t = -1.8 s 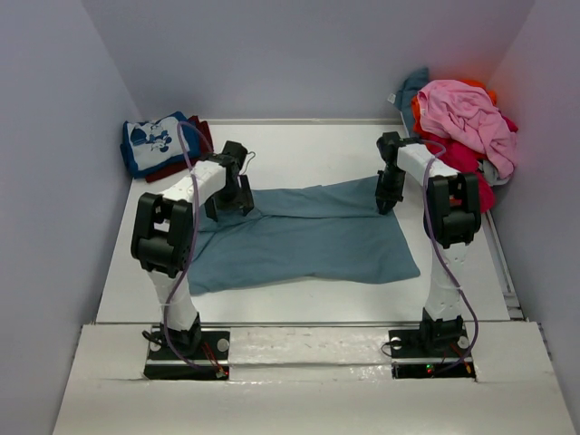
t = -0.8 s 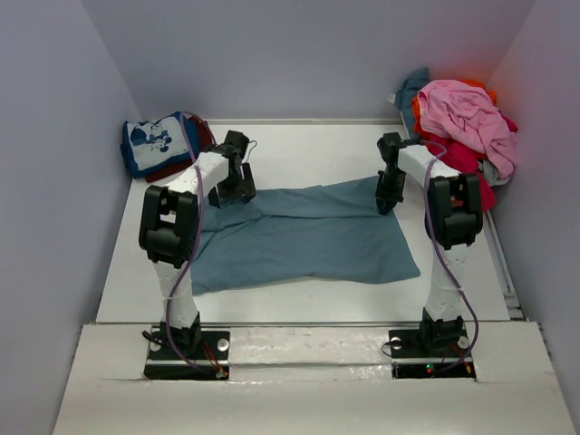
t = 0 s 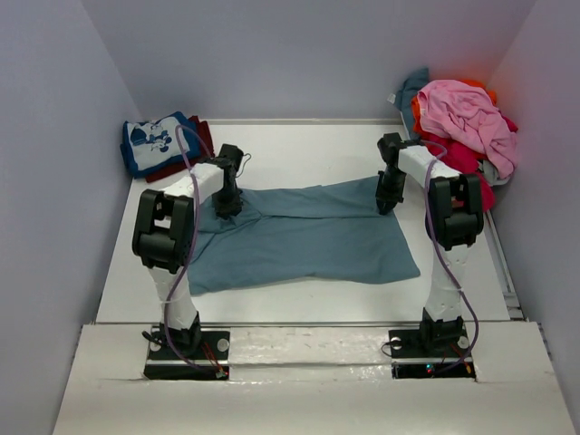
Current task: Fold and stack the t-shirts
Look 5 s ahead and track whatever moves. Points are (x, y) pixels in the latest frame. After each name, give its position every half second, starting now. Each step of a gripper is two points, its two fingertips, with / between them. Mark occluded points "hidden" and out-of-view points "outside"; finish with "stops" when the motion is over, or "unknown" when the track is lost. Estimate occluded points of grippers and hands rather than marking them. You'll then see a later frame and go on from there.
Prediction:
robot's left gripper: (227, 218)/(233, 216) (224, 213)/(231, 212) (224, 220)/(227, 219) (231, 235)/(239, 233) (223, 242)/(250, 238) (220, 223)/(245, 216) (211, 207)/(234, 197) (205, 212)/(227, 201) (203, 218)/(225, 206) (210, 210)/(218, 206) (214, 209)/(214, 209)

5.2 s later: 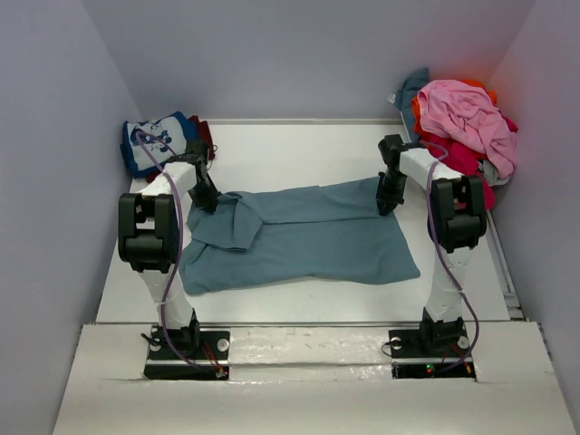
robot's left gripper: (213, 209)/(213, 209) (203, 203)/(203, 203) (193, 186)/(193, 186) (190, 185)/(190, 185) (188, 201)/(190, 199) (175, 209)/(198, 193) (176, 224)/(200, 207) (185, 233)/(206, 218) (191, 234)/(210, 220) (201, 227)/(201, 227) (197, 221)/(197, 221)

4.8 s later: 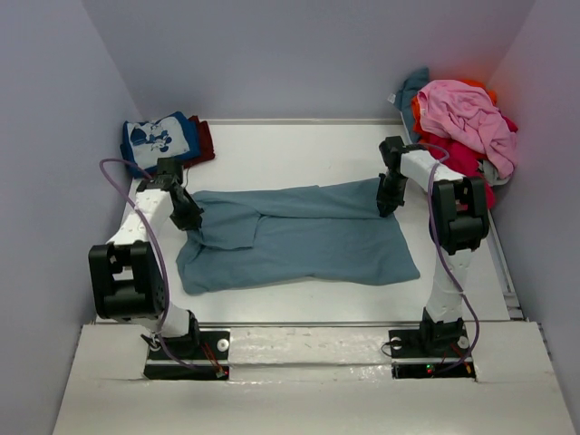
teal t-shirt: (295, 237) (295, 238) (295, 238) (295, 238) (295, 238) (295, 238) (295, 238) (296, 237) (294, 226) (297, 214) (299, 208)
robot's left gripper: (199, 226)/(199, 226) (199, 226)/(199, 226) (185, 238)/(208, 223) (188, 212)/(209, 198) (193, 210)/(214, 197) (194, 211)/(214, 198) (195, 210)/(211, 201) (204, 205)/(204, 205) (204, 183)/(204, 183) (208, 170)/(209, 169) (197, 172)/(217, 163)
robot's right gripper: (383, 215)/(384, 216) (383, 215)/(384, 216) (382, 215)/(384, 216) (375, 192)/(384, 194) (376, 174)/(387, 177) (377, 180)/(388, 183) (377, 188)/(382, 189) (378, 189)/(379, 189) (382, 182)/(383, 183) (390, 171)/(391, 171) (385, 164)/(400, 171)

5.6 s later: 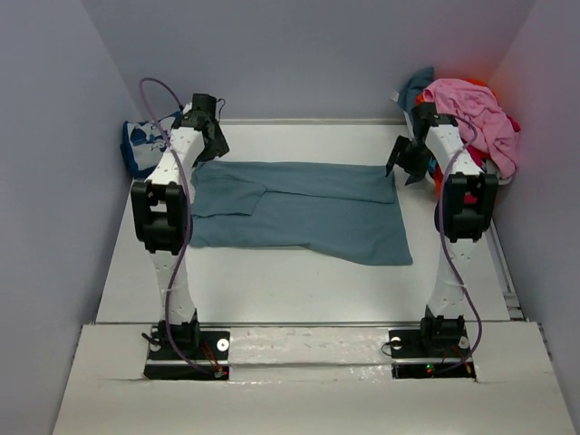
teal t-shirt: (299, 208) (299, 208) (300, 205) (303, 196) (305, 190) stops
robot's left gripper: (196, 165)/(219, 156) (202, 206)/(224, 198) (208, 199)/(229, 193) (212, 183)/(233, 177) (213, 182)/(234, 176) (198, 176)/(223, 168) (196, 226)/(221, 219) (198, 235)/(223, 227) (200, 231)/(225, 224) (201, 231)/(225, 224) (215, 228)/(221, 226)
robot's right gripper: (388, 176)/(406, 183) (371, 201)/(379, 203) (369, 203)/(377, 205) (366, 187)/(376, 190) (375, 182)/(386, 186) (385, 172)/(398, 176) (387, 226)/(400, 229) (392, 236)/(409, 241) (393, 237)/(410, 243) (391, 234)/(405, 238) (393, 233)/(402, 236)

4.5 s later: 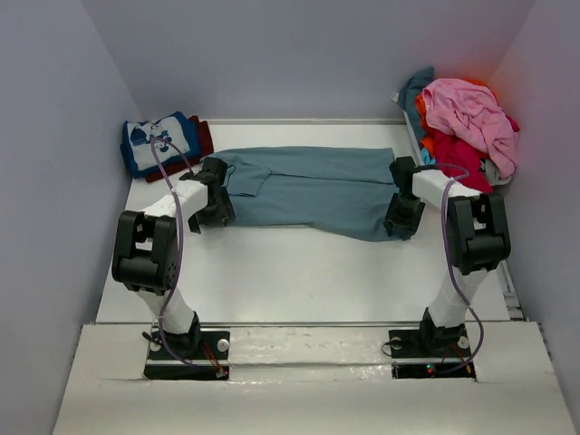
teal t-shirt: (305, 190) (304, 189) (304, 190) (303, 189) (300, 183) stops
robot's left gripper: (201, 231)/(225, 224) (215, 227)/(221, 226) (218, 221)/(218, 221) (209, 213)/(209, 213) (208, 194)/(208, 194) (217, 183)/(217, 183) (206, 190)/(230, 184) (207, 190)/(232, 185) (228, 210)/(252, 209) (233, 217)/(257, 216) (242, 215)/(266, 217)
robot's right gripper: (392, 234)/(405, 238) (393, 233)/(402, 236) (394, 234)/(400, 235) (396, 232)/(397, 232) (395, 198)/(395, 198) (388, 195)/(388, 195) (386, 195)/(388, 195) (383, 191)/(393, 194) stops

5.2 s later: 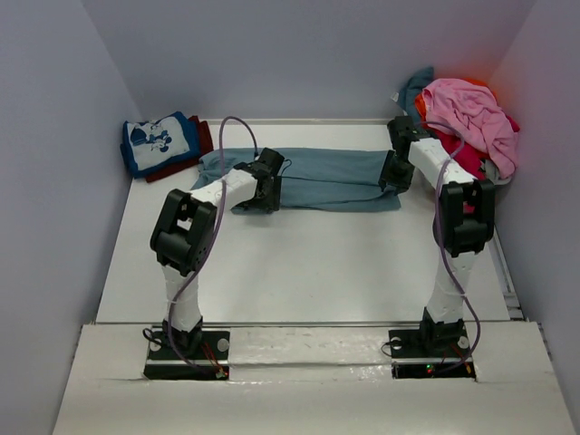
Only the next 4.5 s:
robot's left gripper: (246, 207)/(269, 209) (248, 210)/(265, 212) (247, 210)/(260, 211) (250, 213)/(263, 214) (256, 217)/(258, 217) (252, 212)/(252, 212) (244, 193)/(244, 193) (240, 203)/(240, 203) (242, 211)/(242, 211) (240, 214)/(240, 214)

